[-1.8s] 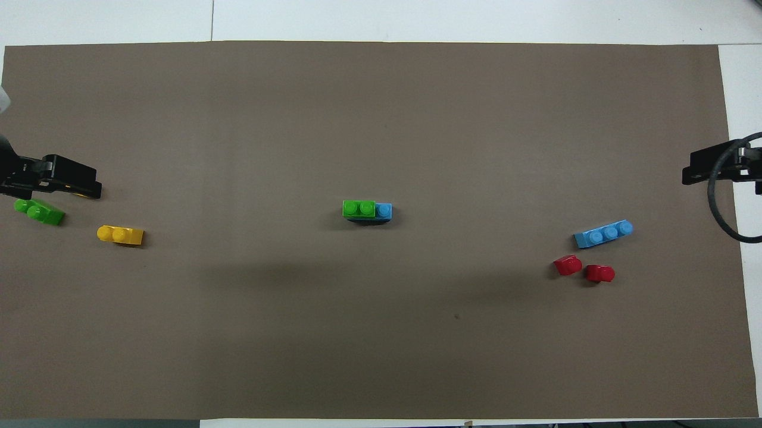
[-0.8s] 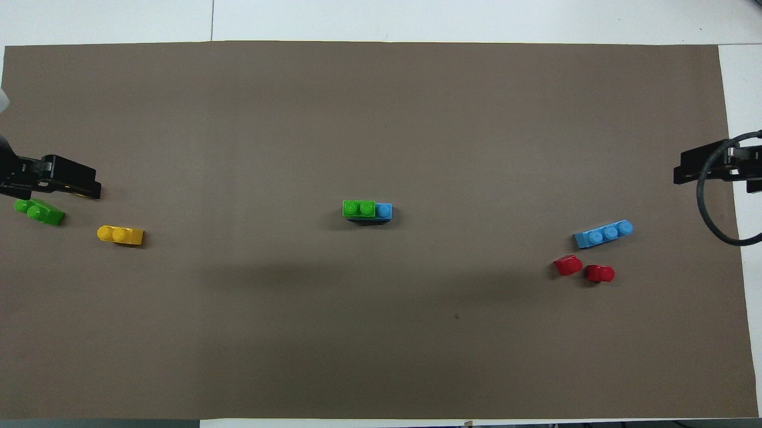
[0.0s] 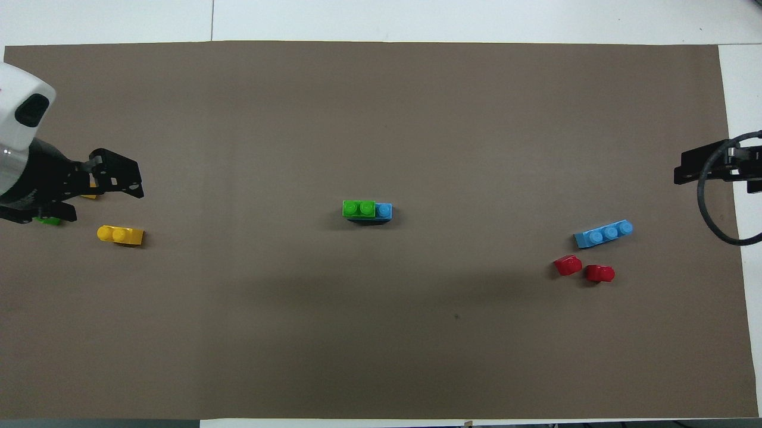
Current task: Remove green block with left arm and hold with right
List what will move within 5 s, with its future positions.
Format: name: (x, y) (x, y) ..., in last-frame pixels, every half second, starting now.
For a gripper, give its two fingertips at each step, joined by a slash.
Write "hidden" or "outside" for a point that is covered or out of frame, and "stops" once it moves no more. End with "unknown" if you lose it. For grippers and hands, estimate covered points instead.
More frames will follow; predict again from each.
robot's left gripper: (133, 190)/(70, 211) (220, 200)/(174, 243) (277, 208)/(259, 262) (312, 196)/(310, 247) (319, 176)/(324, 224) (331, 171)/(337, 215) (344, 179)/(350, 222) stops
robot's right gripper: (749, 184)/(680, 176) (708, 188)/(651, 154) (606, 203)/(574, 152) (521, 206)/(504, 155) (467, 208)/(459, 159) (446, 218)/(439, 171) (436, 232)/(427, 186) (423, 220)/(414, 175) (413, 219)/(405, 176) (401, 219)/(395, 176) (389, 225)/(386, 183)

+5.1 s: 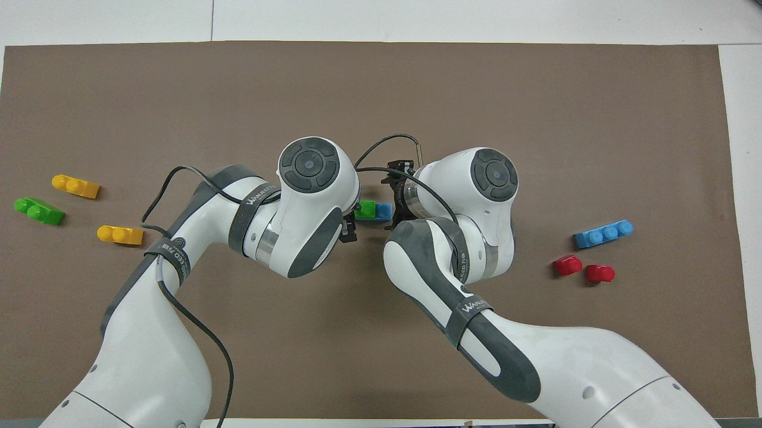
green block: (360, 209) (360, 209) (360, 209) (360, 209) (359, 208) (357, 209) (358, 204) (346, 191) (293, 184) (207, 177) (152, 183)
long blue block: (368, 213) (368, 213) (368, 213) (368, 213) (367, 212) (365, 212) (367, 208) (365, 208) (375, 197) (446, 176) (515, 178)
robot's left gripper: (343, 183)/(349, 225) (343, 183)/(349, 225) (343, 183)/(349, 225) (343, 183)/(349, 225) (343, 183)/(349, 225) (343, 184)/(349, 223) (346, 198)/(348, 214) (341, 190)/(343, 207) (290, 179)/(292, 197) (194, 164)/(191, 182) (140, 172)/(133, 188)
robot's right gripper: (388, 225)/(385, 183) (389, 229)/(386, 188) (392, 228)/(390, 190) (391, 226)/(388, 193) (385, 218)/(385, 203) (383, 219)/(383, 204) (385, 215)/(385, 200) (384, 213)/(383, 198) (387, 210)/(386, 195) (465, 178)/(462, 162) (547, 176)/(543, 161)

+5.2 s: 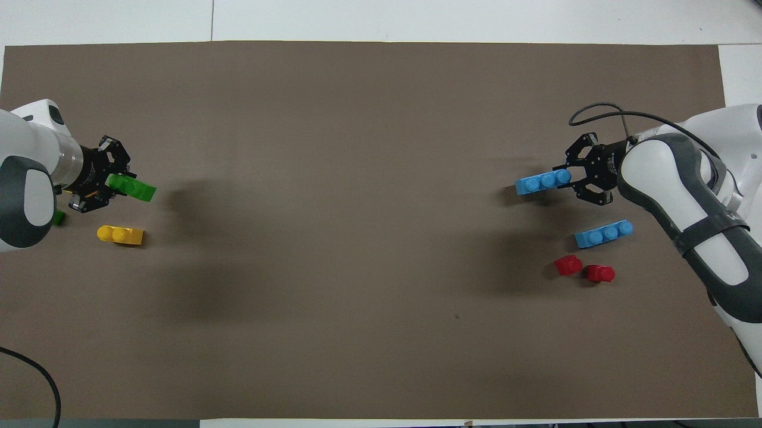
green block: (132, 187) (146, 188) stops
long blue block: (543, 182) (541, 192) (538, 199) stops
robot's left gripper: (129, 174)/(121, 190) (146, 176)/(137, 190) (150, 176)/(141, 189) (152, 163)/(128, 193) (140, 149)/(108, 183) (141, 150)/(96, 177) (113, 172)/(52, 189) (94, 199)/(28, 209) stops
robot's right gripper: (558, 184)/(554, 169) (556, 194)/(552, 180) (557, 205)/(550, 182) (569, 201)/(558, 160) (586, 186)/(565, 142) (594, 179)/(569, 135) (640, 147)/(591, 123) (674, 151)/(617, 133) (675, 153)/(616, 137) (685, 176)/(622, 166) (715, 188)/(648, 184)

